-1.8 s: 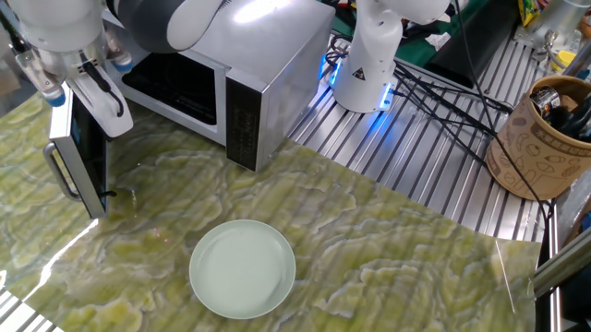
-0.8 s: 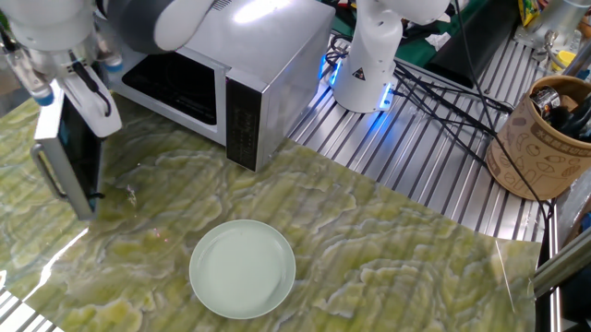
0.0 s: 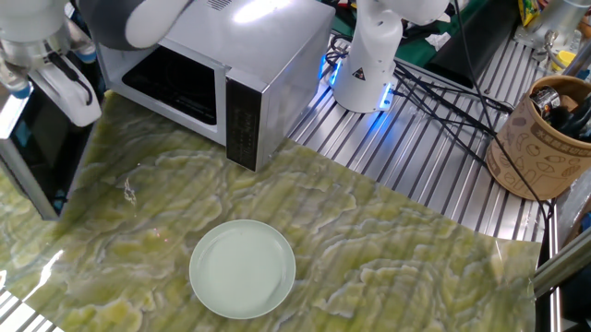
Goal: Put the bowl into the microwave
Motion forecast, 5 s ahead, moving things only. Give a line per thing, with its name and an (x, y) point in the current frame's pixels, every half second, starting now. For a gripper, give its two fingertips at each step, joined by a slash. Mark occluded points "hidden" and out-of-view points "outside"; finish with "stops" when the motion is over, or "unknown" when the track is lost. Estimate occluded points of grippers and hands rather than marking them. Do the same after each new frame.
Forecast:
gripper: (40, 93)/(74, 127) (37, 90)/(70, 125) (76, 97)/(105, 133) (110, 101)/(136, 137) (154, 114)/(176, 150) (160, 118)/(181, 153) (159, 118)/(184, 152) (159, 119)/(184, 151) (159, 119)/(184, 151) (159, 119)/(184, 151) (172, 137)/(172, 137)

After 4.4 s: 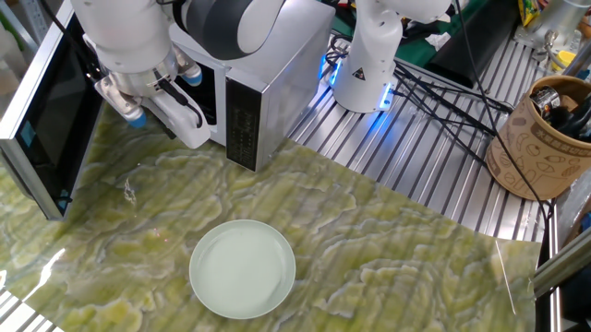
gripper: (159, 119)/(184, 151) (172, 134)/(172, 134) (174, 144)/(174, 144) (191, 174)/(191, 174) (208, 197)/(208, 197) (220, 208)/(220, 208) (225, 213)/(225, 213) (224, 210)/(224, 210) (229, 223)/(229, 223) (247, 246)/(247, 246) (264, 278)/(264, 278)

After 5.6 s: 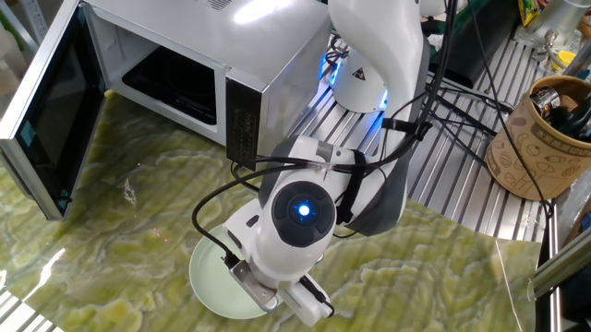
gripper: (264, 283)/(264, 283) (264, 283)/(264, 283) (252, 271)/(276, 298) (258, 275)/(290, 308) (262, 277)/(293, 310) (260, 277)/(292, 310) (260, 277)/(292, 310) (261, 278)/(295, 309) (260, 286)/(294, 316) stops

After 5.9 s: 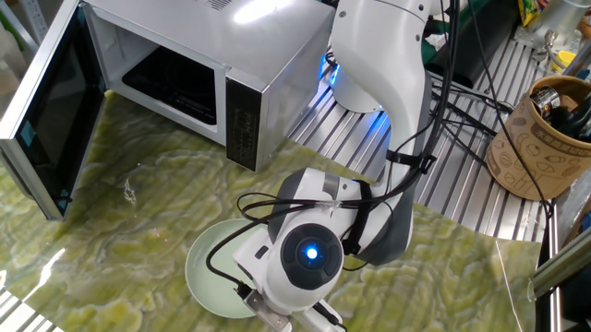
pale green shallow bowl: (238, 268) (235, 270) (232, 272) (229, 273) stops
gripper: (267, 292)/(285, 309) (272, 307)/(272, 307) (270, 306)/(270, 306) (267, 304)/(267, 304) (266, 303)/(266, 303) (266, 304)/(266, 304) (267, 305)/(267, 305) (267, 305)/(267, 305) (267, 305)/(267, 305) (249, 291)/(282, 322) (242, 292)/(276, 322)

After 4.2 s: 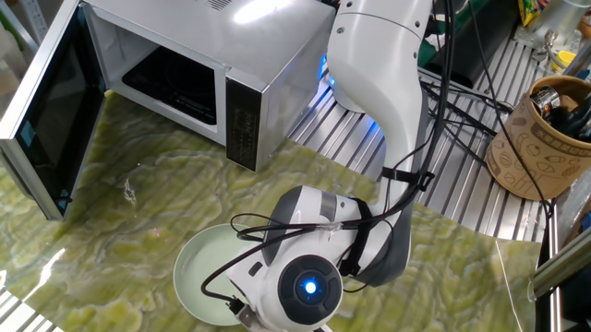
pale green shallow bowl: (227, 275) (227, 275) (227, 275) (227, 275) (226, 275) (220, 275) (217, 277) (213, 270) (203, 253) (190, 235) (180, 221)
gripper: (267, 305)/(267, 305) (246, 291)/(280, 322) (242, 292)/(276, 322) (242, 292)/(276, 322) (242, 292)/(276, 322) (242, 292)/(276, 322) (259, 306)/(259, 306) (254, 298)/(254, 298) (246, 286)/(246, 286) (229, 272)/(229, 272) (211, 252)/(211, 252)

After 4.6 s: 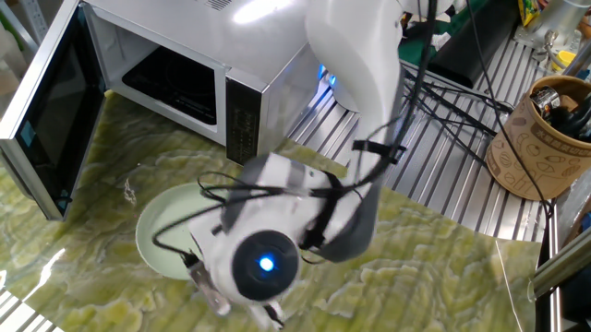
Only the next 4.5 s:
pale green shallow bowl: (187, 231) (177, 218) (164, 201) (161, 196) (159, 192) (140, 175) (132, 160) (133, 148) (141, 138) (148, 135)
gripper: (225, 267)/(225, 267) (211, 252)/(211, 252) (199, 239)/(199, 239) (199, 237)/(199, 237) (193, 230)/(193, 230) (174, 214)/(174, 214) (160, 197)/(160, 197) (155, 184)/(155, 184) (153, 176)/(153, 176) (151, 171)/(151, 171)

